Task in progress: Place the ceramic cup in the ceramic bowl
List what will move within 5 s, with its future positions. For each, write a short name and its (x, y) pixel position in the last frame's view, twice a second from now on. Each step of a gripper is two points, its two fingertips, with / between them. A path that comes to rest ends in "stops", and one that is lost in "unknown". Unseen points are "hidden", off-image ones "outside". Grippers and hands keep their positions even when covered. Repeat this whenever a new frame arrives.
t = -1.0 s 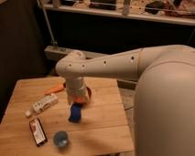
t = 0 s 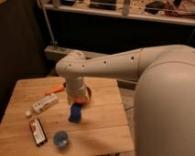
blue-grey ceramic cup: (61, 140) (61, 140) (61, 140) (61, 140) (61, 140) (61, 140) (61, 140) (61, 140) (61, 140) (61, 140) (64, 130)
robot's right gripper: (69, 103)/(88, 101) (69, 103)/(88, 101) (69, 103)/(88, 101) (69, 103)/(88, 101) (65, 106)/(84, 103) (61, 118)/(81, 111) (61, 128)/(80, 119) (59, 136)/(78, 127) (59, 139)/(78, 130) (63, 138)/(76, 131) (69, 127)/(70, 127)

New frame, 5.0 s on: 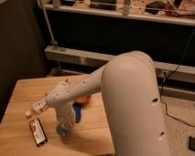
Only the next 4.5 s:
blue-grey ceramic cup: (64, 130) (68, 110) (72, 99) (76, 95) (80, 91) (79, 95) (80, 96) (84, 96) (87, 96) (87, 96)
red ceramic bowl: (81, 95) (81, 95) (81, 95) (81, 95) (81, 95) (81, 95) (81, 95) (85, 96) (87, 97) (87, 97)
robot's right gripper: (69, 127)/(70, 127) (73, 109)/(74, 109) (79, 90)/(80, 90) (85, 85)/(86, 85) (84, 91)/(85, 91) (78, 95)/(89, 93) (75, 97)/(94, 95) (75, 93)/(94, 94) (74, 86)/(94, 88) (83, 86)/(104, 88)

